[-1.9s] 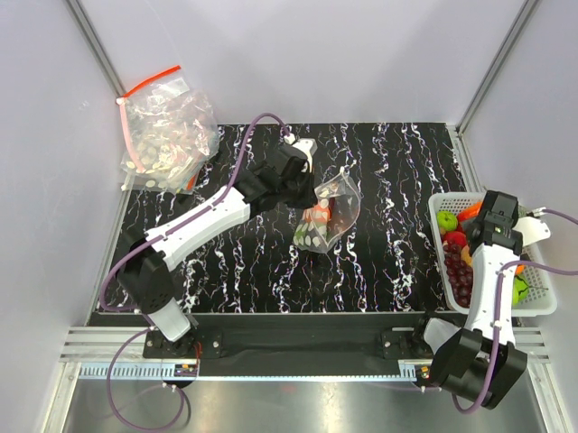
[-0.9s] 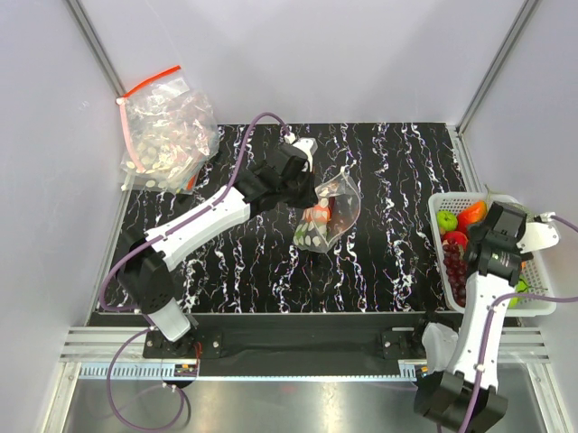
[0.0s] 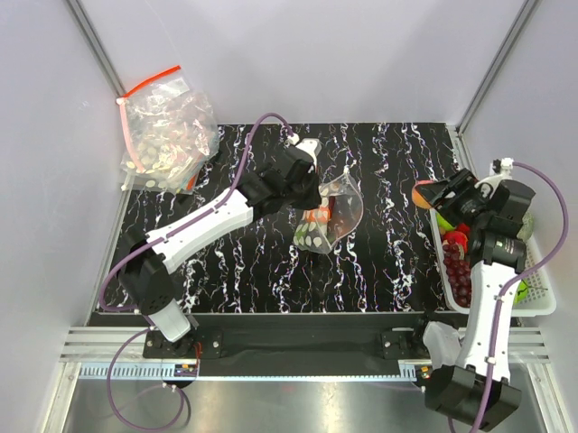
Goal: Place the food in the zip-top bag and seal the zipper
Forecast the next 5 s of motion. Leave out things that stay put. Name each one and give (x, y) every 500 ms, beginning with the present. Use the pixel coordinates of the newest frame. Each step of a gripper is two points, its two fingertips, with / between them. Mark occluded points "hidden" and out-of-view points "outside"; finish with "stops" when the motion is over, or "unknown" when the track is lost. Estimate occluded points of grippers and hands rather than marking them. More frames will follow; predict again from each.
peach: (425, 194) (369, 195) (339, 216) (334, 218) (332, 216) (331, 218) (331, 219) (332, 221) (332, 224) stops
robot's right gripper: (418, 187)/(430, 199) (359, 191)/(372, 195) (329, 200)/(348, 203) (336, 197)/(357, 199) (362, 193)/(385, 198) (399, 201)/(431, 217) (446, 222)/(475, 246) (453, 237)/(472, 268) (450, 244)/(463, 276) (453, 250)/(462, 277) (463, 258)/(465, 263)

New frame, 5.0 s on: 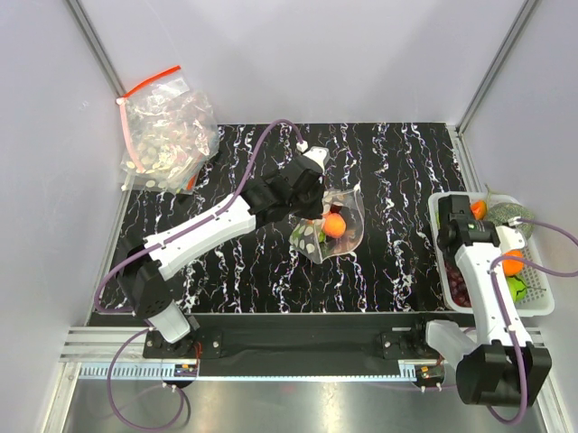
clear zip-top bag with white dots: (328, 224) (329, 224) (332, 223) (336, 224) (345, 226) (346, 224) (346, 223) (344, 222) (344, 219) (342, 219) (338, 222)
peach: (333, 226) (334, 226) (334, 226) (338, 229) (348, 235) (350, 234) (350, 234) (349, 232) (348, 230) (346, 229) hidden
bunch of red grapes: (458, 275) (445, 247) (437, 242) (422, 230) (402, 215) (395, 209) (386, 205) (367, 205) (358, 215) (353, 218) (347, 223)
small orange: (321, 220) (320, 220) (319, 219) (324, 220) (337, 223) (337, 223) (337, 223) (337, 223) (335, 221) (328, 220) (320, 216)
green starfruit: (310, 235) (309, 235) (308, 235) (310, 235) (320, 239) (321, 240) (321, 240) (321, 240) (320, 240) (316, 240) (310, 240)
dark plum: (334, 207) (334, 207) (335, 207) (341, 211) (355, 217) (354, 217) (354, 216) hidden hidden hidden hidden
robot's left gripper: (322, 209)/(322, 209) (322, 210)/(322, 210) (327, 207)/(327, 207) (341, 204)/(341, 204) (349, 198)/(349, 198) (351, 199)/(351, 199) (350, 198)/(350, 198) (345, 194)/(345, 194) (338, 192)/(338, 192) stops
robot's right gripper: (463, 258)/(465, 263) (468, 239)/(470, 243) (458, 234)/(461, 237) (436, 209)/(439, 211) (414, 189)/(416, 190) (402, 183)/(404, 184) (395, 178)/(397, 179) (371, 180)/(373, 181) (360, 192)/(361, 193) (357, 196)/(359, 197) (362, 194)/(372, 196)

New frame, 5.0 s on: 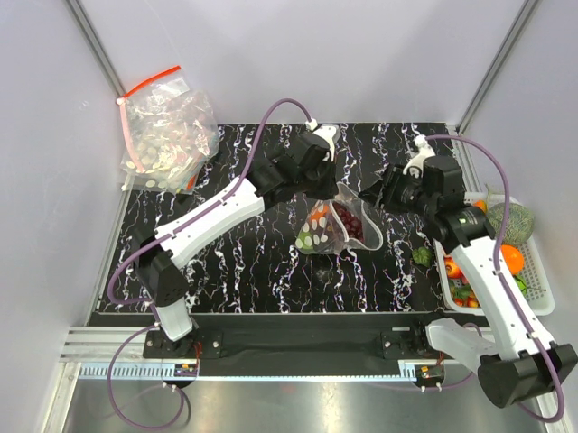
clear zip-top bag with white dots: (338, 222) (338, 222) (337, 222) (346, 225) (359, 242) (342, 246) (334, 248) (330, 249) (325, 250) (323, 250) (318, 250)
peach: hidden hidden hidden hidden (382, 250) (360, 253) (349, 253) (345, 250) (341, 248) (339, 247) (334, 247)
bunch of red grapes: (347, 223) (347, 223) (346, 224) (351, 225) (355, 233) (332, 240) (321, 244) (318, 244) (315, 245) stops
small orange: (320, 216) (319, 216) (318, 217) (339, 225) (374, 253) (350, 257) (338, 258) (336, 258) stops
green starfruit: (310, 240) (310, 240) (309, 240) (334, 249) (375, 285) (356, 285) (348, 285) (346, 283) (345, 282) stops
robot's left gripper: (337, 191)/(337, 191) (337, 191)/(337, 191) (336, 192)/(336, 192) (335, 194)/(335, 194) (328, 220)/(328, 220) (316, 233)/(316, 233) (317, 229)/(318, 229) (305, 227)/(317, 229) (297, 225)/(313, 226) (290, 225)/(314, 224) (286, 222)/(304, 219)
robot's right gripper: (360, 195)/(371, 197) (371, 221)/(381, 223) (373, 232)/(386, 235) (373, 228)/(373, 228) (368, 206)/(368, 206) (335, 232)/(335, 232) (324, 223)/(324, 223) (321, 220)/(328, 221) (326, 224)/(330, 225) (324, 232)/(327, 232) (324, 232)/(327, 233)

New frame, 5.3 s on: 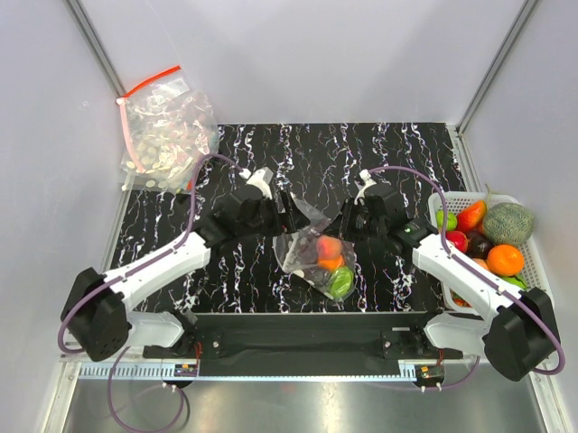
peach: (329, 247) (296, 257) (295, 257) (295, 257) (295, 257) (295, 257) (296, 256) (299, 255) (294, 254) stops
bunch of red grapes: (310, 244) (315, 243) (315, 243) (315, 243) (315, 243) (315, 242) (315, 239) stops
green starfruit: (340, 282) (338, 282) (338, 282) (338, 282) (338, 282) (338, 282) (336, 282) (331, 282) stops
robot's left gripper: (286, 225)/(309, 221) (261, 218)/(290, 215) (255, 228)/(284, 225) (265, 225)/(293, 223) (268, 231)/(295, 228) (281, 236)/(288, 235) (286, 233)/(286, 233) (295, 200)/(297, 202) (266, 205)/(295, 212) (266, 223)/(294, 227) (286, 237)/(286, 237)
robot's right gripper: (324, 232)/(327, 233) (323, 232)/(326, 233) (323, 236)/(325, 236) (323, 236)/(325, 236) (323, 236)/(326, 236) (324, 235)/(326, 236) (326, 236)/(330, 236) (338, 220)/(345, 215) (337, 222)/(345, 217) (339, 226)/(347, 221) (339, 229)/(347, 224)

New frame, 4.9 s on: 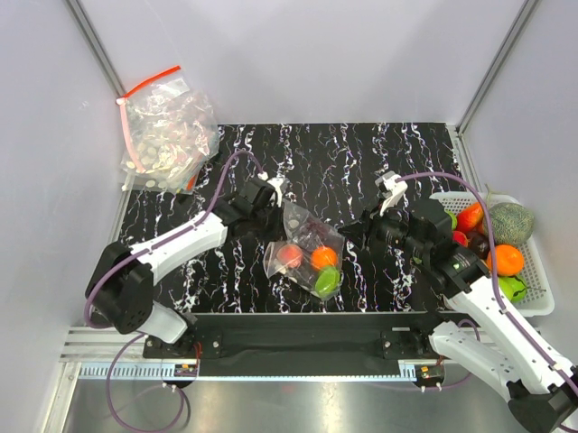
clear zip-top bag with white dots: (305, 251) (298, 243) (286, 247) (293, 279) (289, 289) (290, 293) (292, 293) stops
peach: (290, 256) (294, 252) (289, 262) (290, 292) (286, 303) (285, 309) (285, 308) stops
bunch of red grapes: (317, 237) (307, 234) (297, 248) (316, 277) (313, 286) (314, 288) (316, 288) stops
small orange: (324, 259) (314, 254) (298, 261) (307, 300) (303, 309) (304, 311) (305, 311) (306, 311) stops
green starfruit: (328, 281) (315, 279) (288, 285) (284, 315) (280, 323) (280, 324) (281, 324) (282, 324) stops
robot's left gripper: (286, 238)/(286, 238) (293, 227)/(293, 227) (292, 231)/(292, 231) (294, 267)/(294, 267) (294, 279)/(294, 279) (294, 283)/(294, 284) (298, 252)/(302, 275) (325, 229)/(334, 246) (334, 243)/(339, 253) (338, 248)/(339, 251) (338, 249)/(339, 250)
robot's right gripper: (339, 229)/(347, 224) (338, 229)/(346, 224) (329, 237)/(339, 227) (325, 255)/(337, 238) (321, 269)/(328, 247) (325, 259)/(326, 257) stops

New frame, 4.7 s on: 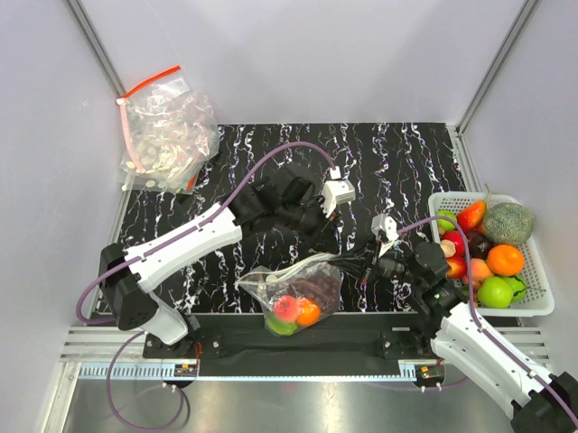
clear zip-top bag with white dots: (294, 291) (297, 291) (302, 287) (319, 281) (337, 272) (344, 269) (347, 266) (347, 251) (347, 225) (351, 208) (351, 207)
peach: (286, 308) (293, 309) (299, 307) (315, 301) (332, 292) (339, 289) (340, 284) (345, 271) (347, 246) (338, 210) (338, 207)
bunch of red grapes: (317, 288) (322, 285) (326, 283) (342, 277) (358, 271) (364, 269) (366, 267) (371, 253) (371, 229) (371, 218) (371, 217)
small orange: (306, 311) (312, 309) (318, 308) (334, 303) (349, 295) (354, 292) (356, 290) (361, 275) (366, 248) (364, 235) (364, 235)
green starfruit: (282, 324) (289, 324) (294, 322) (309, 319) (324, 310) (330, 306) (331, 301) (339, 288) (345, 261) (342, 245) (342, 244)
robot's left gripper: (338, 249)/(339, 251) (328, 251)/(329, 253) (310, 254)/(311, 256) (294, 258)/(295, 260) (292, 259)/(293, 261) (292, 258)/(294, 260) (282, 249)/(293, 267) (259, 219)/(280, 234) (246, 213)/(270, 225) (226, 213)/(258, 227) (198, 231)/(230, 242)
robot's right gripper: (329, 259)/(329, 259) (332, 257)/(332, 257) (336, 251)/(336, 251) (352, 239)/(352, 239) (374, 232)/(374, 232) (383, 231)/(383, 231) (383, 230)/(383, 230) (382, 214)/(382, 214) (370, 182)/(383, 183) (391, 169)/(425, 175) (425, 217)/(458, 227)

